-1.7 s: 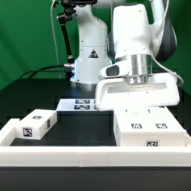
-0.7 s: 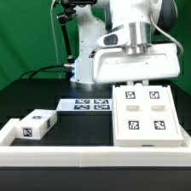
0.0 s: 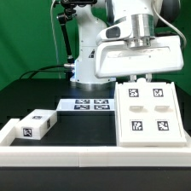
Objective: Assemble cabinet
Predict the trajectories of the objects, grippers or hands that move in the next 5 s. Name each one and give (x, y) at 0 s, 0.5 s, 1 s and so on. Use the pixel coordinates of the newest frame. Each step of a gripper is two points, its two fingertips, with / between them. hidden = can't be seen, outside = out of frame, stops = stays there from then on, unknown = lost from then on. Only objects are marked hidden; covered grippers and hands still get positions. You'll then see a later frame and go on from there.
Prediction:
white cabinet body with doors: (149, 117) (150, 116) (151, 115) (152, 116) (153, 117) stops
gripper: (141, 95)/(141, 95) (142, 81)/(142, 81) (145, 78)/(145, 78) (152, 71)/(153, 71) (150, 74)/(157, 73) (129, 78)/(161, 74) (69, 85)/(103, 82) (61, 84)/(95, 81) (46, 94)/(80, 93) (31, 99)/(65, 98) (21, 108)/(54, 107)

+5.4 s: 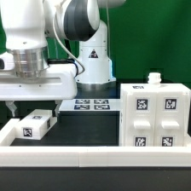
white rectangular cabinet top: (36, 124) (36, 124) (39, 123) (60, 107) (89, 80) (102, 67) (123, 61) (144, 57) (150, 62) (156, 67) (159, 68)
gripper: (18, 117)/(51, 117) (23, 123)/(55, 123) (27, 123)/(50, 124) (49, 109)/(73, 108) (78, 79)/(104, 77) (89, 67)/(116, 65) (108, 58)/(136, 57) (128, 58)/(157, 56) (133, 63)/(162, 61) (136, 68)/(166, 66) (140, 70)/(170, 68)

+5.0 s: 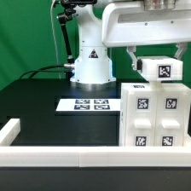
white rectangular cabinet top: (159, 68) (157, 73) (155, 76) (153, 76) (153, 76) (154, 76) stops
gripper: (140, 70)/(170, 68) (136, 77)/(165, 75) (136, 77)/(165, 75) (136, 77)/(166, 75) (140, 76)/(169, 77) (146, 76)/(171, 77) (153, 76)/(168, 78) (157, 75)/(164, 79) (158, 74)/(164, 78) (159, 60)/(166, 61) (155, 59)/(177, 60)

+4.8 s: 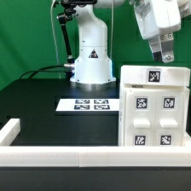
gripper: (158, 61)/(167, 62) (151, 59)/(185, 58) (145, 61)/(188, 57) (142, 64)/(184, 58) (143, 65)/(174, 58) (147, 69)/(161, 63) (153, 76)/(158, 72) (151, 76)/(157, 72) (143, 76)/(164, 73) (139, 75)/(169, 73) (139, 75)/(170, 74)

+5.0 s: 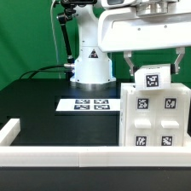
gripper: (139, 75)/(170, 74) (140, 75)/(166, 74) (142, 75)/(160, 75) (151, 74)/(154, 76) (157, 74)/(150, 78) (161, 67)/(155, 71) (165, 62)/(160, 64) (154, 61)/(182, 58) (148, 63)/(186, 56) (140, 64)/(184, 58) (141, 64)/(179, 59)

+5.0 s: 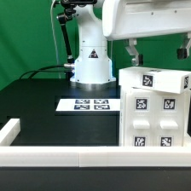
white rectangular cabinet top: (155, 80) (155, 80) (155, 80) (155, 80) (156, 80) (156, 80) (155, 79) (152, 78) (155, 78) (157, 76) (156, 76)
gripper: (141, 64)/(179, 59) (143, 68)/(170, 63) (142, 78)/(165, 72) (143, 83)/(160, 78) (140, 83)/(162, 79) (139, 82)/(168, 80) (140, 82)/(171, 80) (140, 81)/(168, 79) (147, 80)/(165, 80) (155, 79)/(159, 81) (157, 79)/(157, 82)

